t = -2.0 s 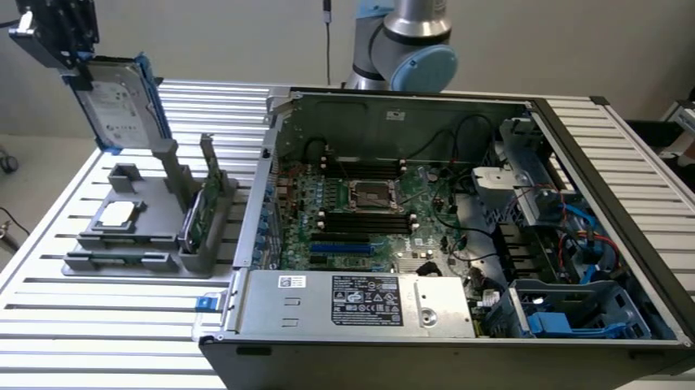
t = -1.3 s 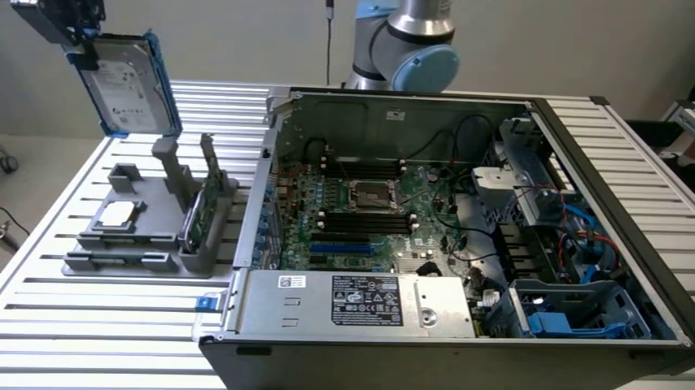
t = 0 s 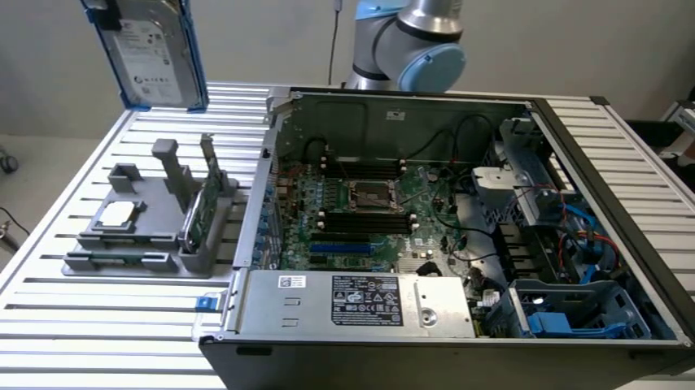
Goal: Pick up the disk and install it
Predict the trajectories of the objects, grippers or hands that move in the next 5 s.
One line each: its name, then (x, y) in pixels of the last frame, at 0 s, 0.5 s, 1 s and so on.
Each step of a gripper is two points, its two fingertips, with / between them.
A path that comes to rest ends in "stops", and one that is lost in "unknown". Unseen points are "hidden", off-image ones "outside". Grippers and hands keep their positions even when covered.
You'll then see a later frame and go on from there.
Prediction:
hard disk in blue caddy: (152, 53) (164, 41) (176, 36) (190, 35) (206, 38) (224, 41) (243, 46) (263, 49) (284, 52) (306, 56) (329, 60)
black two-finger gripper: (110, 29)/(113, 24) (121, 13)/(124, 8) (133, 4)/(136, 1) (146, 1)/(149, 0) (163, 5)/(166, 2) (183, 9)/(185, 5) (203, 13)/(205, 9) (224, 17)/(226, 12) (246, 21)/(248, 16) (269, 26)/(270, 21) (294, 31)/(294, 25)

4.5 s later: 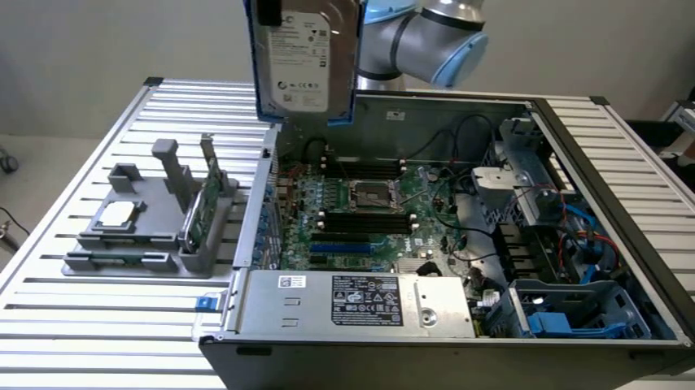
hard disk in blue caddy: (306, 56) (329, 60) (352, 63) (376, 67) (399, 71) (419, 76) (435, 83) (451, 90) (466, 96) (482, 104) (500, 112)
black two-finger gripper: (269, 26)/(270, 21) (294, 31)/(294, 25) (319, 36)/(318, 30) (344, 41)/(343, 35) (369, 46)/(368, 40) (391, 52)/(390, 46) (406, 59)/(405, 53) (422, 67)/(421, 61) (438, 74)/(436, 68) (454, 82)/(452, 75) (472, 91)/(469, 84)

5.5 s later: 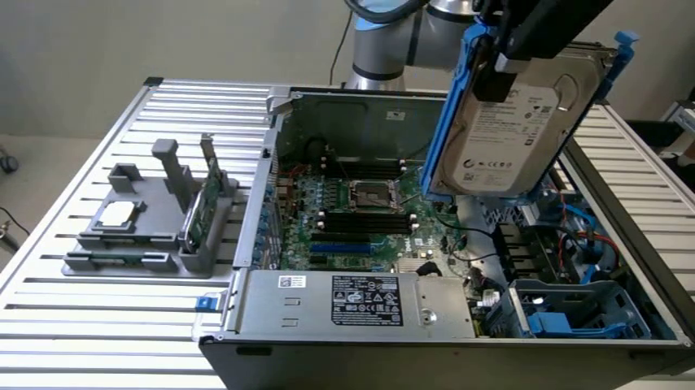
hard disk in blue caddy: (518, 121) (536, 131) (554, 141) (572, 151) (590, 161) (607, 170) (624, 179) (641, 188) (650, 199) (644, 208) (635, 217)
black two-finger gripper: (490, 101)/(486, 93) (512, 111)/(509, 103) (535, 122)/(531, 114) (557, 132)/(553, 124) (580, 143)/(576, 134) (609, 153)/(604, 144) (638, 163)/(632, 154) (667, 172)/(660, 164) (680, 187)/(674, 178) (671, 196)/(664, 188) (659, 206)/(653, 197)

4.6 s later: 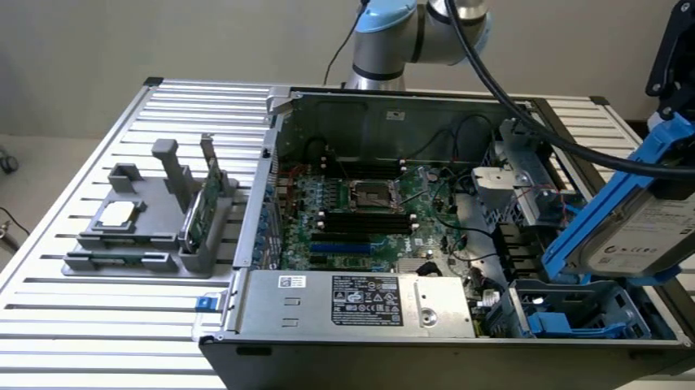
hard disk in blue caddy: (643, 210) (633, 219) (625, 227) (620, 233) (614, 239) (610, 243) (608, 246) (606, 248) (604, 249) stops
black two-finger gripper: (669, 198)/(662, 190) (656, 208)/(650, 199) (645, 216)/(640, 207) (638, 223)/(633, 214) (631, 229)/(625, 221) (625, 234)/(620, 225) (622, 237)/(616, 228) (619, 239)/(614, 230) (617, 240)/(611, 232) stops

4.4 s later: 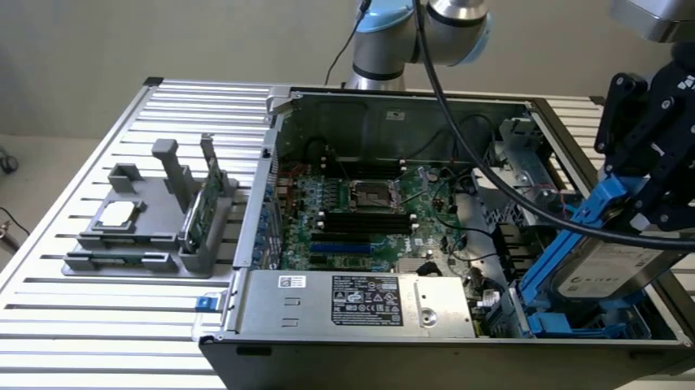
hard disk in blue caddy: (603, 250) (601, 251) (600, 252) (599, 253) (597, 255) (595, 258) (592, 262) (588, 268) (585, 273) (582, 277) (579, 282)
black two-finger gripper: (615, 242)/(609, 233) (612, 243)/(607, 234) (610, 243)/(605, 235) (608, 244)/(602, 236) (605, 246)/(599, 238) (601, 250)/(595, 241) (595, 253)/(591, 245) (588, 261)/(584, 252) (582, 268)/(578, 259) (577, 273)/(572, 264) (573, 278)/(568, 270)

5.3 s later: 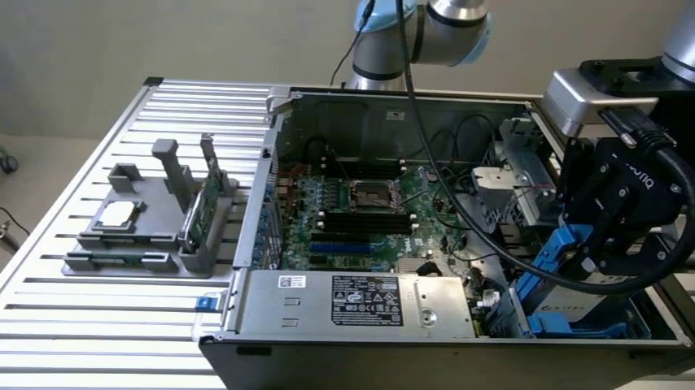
hard disk in blue caddy: (578, 285) (576, 289) (574, 292) (572, 296) (570, 299) (569, 301) (568, 302) (568, 302) (568, 302) (561, 314) (557, 321)
black two-finger gripper: (570, 282)/(566, 273) (567, 287)/(563, 278) (565, 292)/(560, 283) (562, 296)/(558, 288) (560, 300)/(556, 292) (558, 304)/(554, 295) (557, 305)/(553, 295) (559, 307)/(552, 293) (563, 312)/(551, 287) (567, 312)/(548, 278) (569, 312)/(546, 273)

